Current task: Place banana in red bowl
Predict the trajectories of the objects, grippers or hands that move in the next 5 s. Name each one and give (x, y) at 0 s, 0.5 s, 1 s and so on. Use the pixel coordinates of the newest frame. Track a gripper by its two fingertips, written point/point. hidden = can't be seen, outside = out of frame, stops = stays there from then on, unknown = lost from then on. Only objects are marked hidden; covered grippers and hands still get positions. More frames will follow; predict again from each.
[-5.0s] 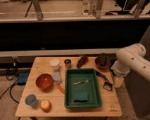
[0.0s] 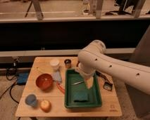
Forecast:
robot's right gripper: (88, 87)/(75, 72) (83, 87)/(71, 73) (80, 87)/(66, 73) (73, 85)/(62, 75) (65, 83)/(57, 76) (63, 80)/(60, 78) (67, 78)/(57, 70) (67, 77)/(54, 68) (62, 73)/(49, 65) (58, 70)/(45, 63) (53, 68)/(40, 62)

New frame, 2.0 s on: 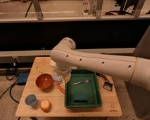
robot's right gripper: (65, 83)/(57, 76) (63, 80)/(60, 78) (67, 78)/(57, 70) (67, 77)/(54, 68) (62, 73)/(49, 65) (58, 70)/(45, 63) (53, 68)/(40, 62) (54, 63)/(39, 60) (53, 63)/(37, 63) (48, 64)/(33, 69) (46, 65)/(31, 70)

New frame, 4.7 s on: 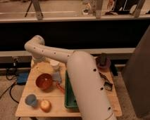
robot's right gripper: (47, 64)/(32, 69) (46, 65)/(31, 70) (45, 66)/(30, 71) (45, 68)/(30, 73) (45, 69)/(31, 74) (46, 70)/(32, 75) (46, 71)/(33, 76) (44, 73)/(35, 76) (41, 74)/(39, 75) (41, 73)/(39, 73) (41, 73)/(40, 73)

